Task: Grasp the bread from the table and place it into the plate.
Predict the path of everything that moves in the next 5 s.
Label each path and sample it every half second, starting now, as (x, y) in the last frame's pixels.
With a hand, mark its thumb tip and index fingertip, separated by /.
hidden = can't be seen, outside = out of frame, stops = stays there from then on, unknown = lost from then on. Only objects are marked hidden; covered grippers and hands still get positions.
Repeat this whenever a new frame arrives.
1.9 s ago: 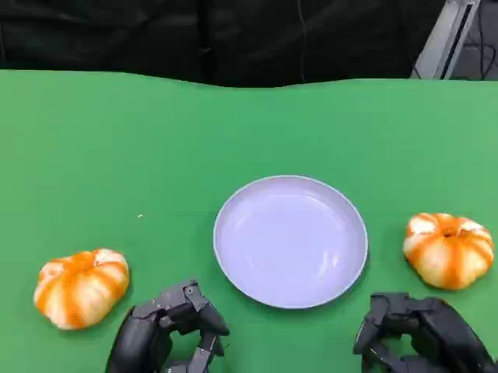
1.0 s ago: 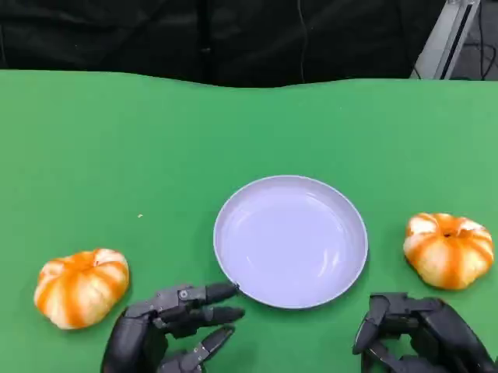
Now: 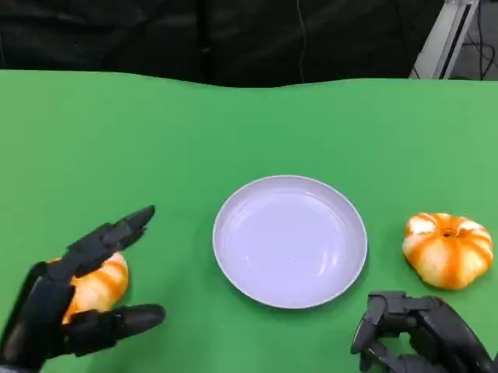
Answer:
orange-striped round bread: (82, 288) (82, 288) (82, 288) (82, 288) (81, 288) (80, 287) (82, 285) (83, 286) (86, 284) (88, 285) (98, 283)
left robot hand: (165, 312)/(154, 207) (114, 318)/(108, 224) (103, 334)/(95, 241) (104, 342)/(96, 253) (94, 336)/(90, 252) (84, 330)/(83, 250) (80, 325)/(84, 255) (81, 321)/(92, 259) (82, 312)/(98, 257) (85, 311)/(95, 264) (95, 313)/(101, 268)

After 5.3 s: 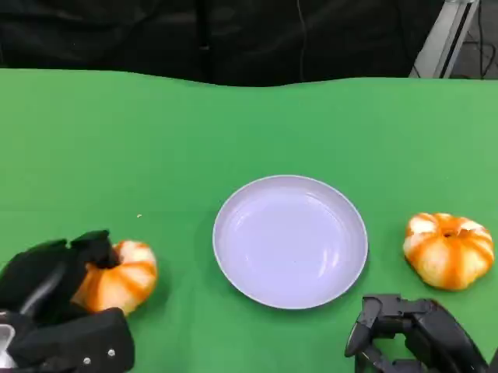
orange-striped round bread: (113, 279) (168, 255) (222, 230) (261, 224) (288, 231) (295, 230) (309, 217) (313, 206) (317, 206) (310, 209) (287, 222)
left robot hand: (107, 319)/(114, 267) (161, 298)/(169, 243) (215, 277)/(223, 219) (250, 269)/(262, 213) (272, 271)/(290, 219) (275, 267)/(308, 222) (294, 263)/(314, 203) (298, 242)/(316, 191) (303, 229)/(321, 191) (296, 221)/(314, 194) (284, 218)/(293, 207)
right robot hand: (359, 347)/(347, 356) (354, 346)/(343, 355) (350, 345)/(338, 355) (347, 346)/(335, 355) (345, 347)/(332, 356) (345, 347)/(332, 356) (344, 347)/(331, 357) stops

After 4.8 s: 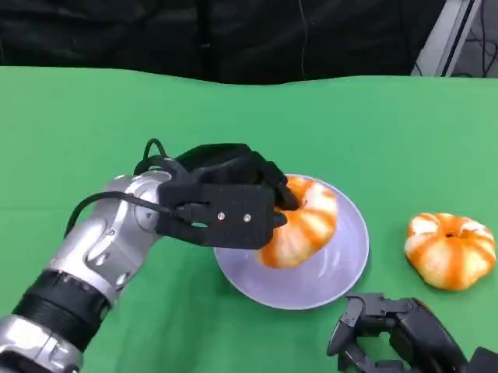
orange-striped round bread: (293, 222) (279, 221) (286, 214) (289, 212) (296, 206) (296, 204) stops
left robot hand: (287, 219)/(297, 207) (279, 215)/(286, 207) (281, 214)/(292, 200) (282, 214)/(294, 199) (282, 213)/(299, 189) (273, 212)/(295, 176) (262, 211)/(290, 163) (246, 244)/(276, 185) (222, 300)/(250, 238) (199, 329)/(228, 281) (202, 320)/(235, 300)

